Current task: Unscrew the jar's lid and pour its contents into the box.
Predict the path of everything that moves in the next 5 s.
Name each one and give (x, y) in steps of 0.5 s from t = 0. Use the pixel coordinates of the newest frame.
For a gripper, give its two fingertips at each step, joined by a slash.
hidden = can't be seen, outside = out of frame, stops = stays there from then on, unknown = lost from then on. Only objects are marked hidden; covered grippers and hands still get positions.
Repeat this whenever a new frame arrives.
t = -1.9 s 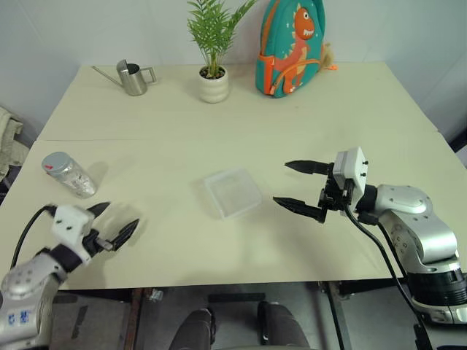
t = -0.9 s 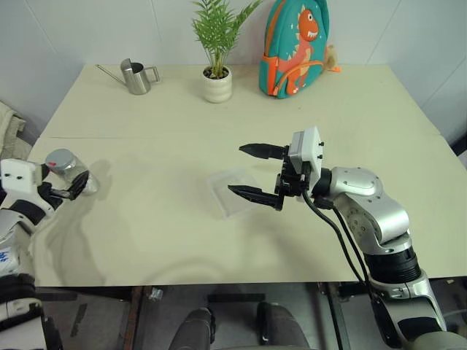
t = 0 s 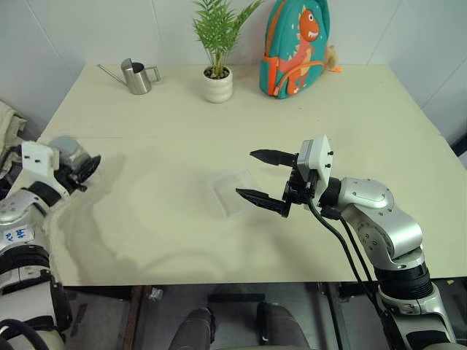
silver foil-lined jar: (76, 159) (122, 159) (167, 173) (196, 179) (195, 185) (205, 183) (193, 170) (194, 170) stops
gray lid with red mark: (63, 147) (111, 143) (161, 155) (191, 160) (192, 166) (202, 165) (189, 151) (190, 149) stops
left gripper: (74, 144)/(101, 155) (128, 146)/(149, 160) (182, 162)/(194, 179) (215, 169)/(222, 189) (215, 179)/(222, 200) (224, 178)/(231, 199) (215, 162)/(220, 183) (216, 161)/(222, 182) (220, 164)/(226, 184) stops
right gripper: (250, 153)/(236, 190) (231, 149)/(216, 184) (208, 144)/(191, 176) (193, 143)/(177, 171) (188, 151)/(182, 179) (195, 149)/(196, 184) (209, 130)/(204, 170) (193, 121)/(181, 161) (189, 120)/(182, 162) (223, 115)/(218, 154) (229, 106)/(226, 148)

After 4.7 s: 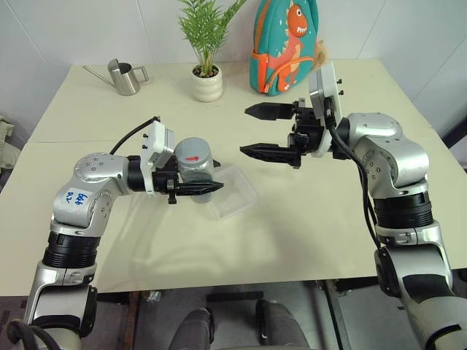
right gripper: (244, 111)/(239, 149) (229, 107)/(225, 148) (227, 109)/(224, 150) (226, 111)/(224, 153) (216, 118)/(215, 161) (182, 127)/(176, 167) (221, 112)/(212, 148) (226, 112)/(217, 148) (188, 125)/(181, 168) (194, 125)/(187, 165) (211, 122)/(205, 159)

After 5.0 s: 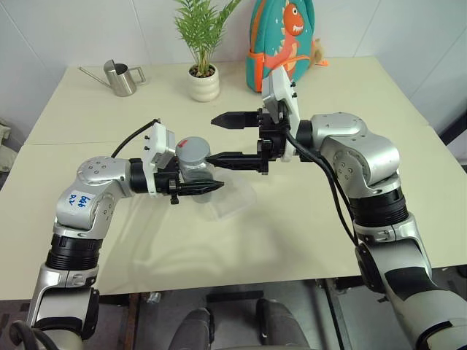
silver foil-lined jar: (197, 172) (197, 173) (197, 174) (197, 174) (196, 175) (194, 177) (194, 177) (193, 177) (192, 175) (190, 164) (184, 154)
gray lid with red mark: (193, 149) (193, 152) (193, 152) (193, 152) (192, 153) (190, 156) (190, 157) (235, 147) (291, 146) (341, 177) hidden
left gripper: (220, 163)/(225, 184) (220, 165)/(225, 185) (221, 166)/(224, 186) (220, 166)/(224, 187) (220, 168)/(223, 188) (218, 169)/(222, 190) (218, 169)/(222, 190) (217, 170)/(221, 190) (215, 168)/(219, 187) (213, 157)/(217, 176) (204, 148)/(211, 165)
right gripper: (211, 122)/(205, 159) (223, 127)/(218, 162) (202, 121)/(199, 158) (186, 131)/(184, 163) (185, 130)/(182, 158) (195, 125)/(188, 160) (186, 136)/(182, 173) (231, 132)/(223, 155) (292, 135)/(278, 145) (349, 163)/(326, 171) (324, 146)/(304, 170)

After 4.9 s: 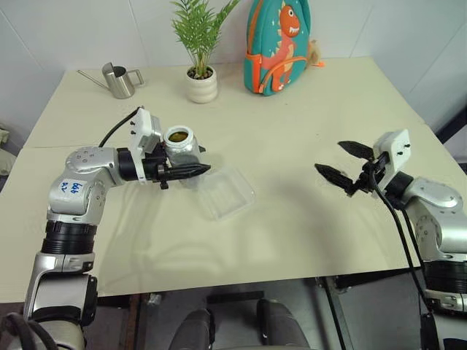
silver foil-lined jar: (184, 157) (184, 144) (206, 134) (237, 116) (242, 121) (209, 121) (138, 127) (86, 156) (77, 166) stops
brown oval pellet: hidden hidden hidden hidden (239, 196) (236, 193) (234, 192) (233, 193) (231, 193) stops
left gripper: (206, 149)/(212, 167) (198, 140)/(207, 155) (217, 131)/(219, 120) (258, 122)/(263, 111) (263, 128)/(268, 118) (219, 122)/(230, 120) (133, 119)/(155, 126) (78, 150)/(105, 154) (63, 170)/(98, 177) (88, 190)/(115, 210) (131, 187)/(147, 217)
right gripper: (337, 143)/(314, 165) (274, 159)/(263, 193) (286, 176)/(275, 207) (286, 176)/(271, 204) (284, 175)/(269, 203) (283, 177)/(269, 204) (280, 181)/(268, 210) (277, 183)/(267, 214) (277, 180)/(267, 211) (285, 180)/(276, 212) (294, 178)/(286, 210)

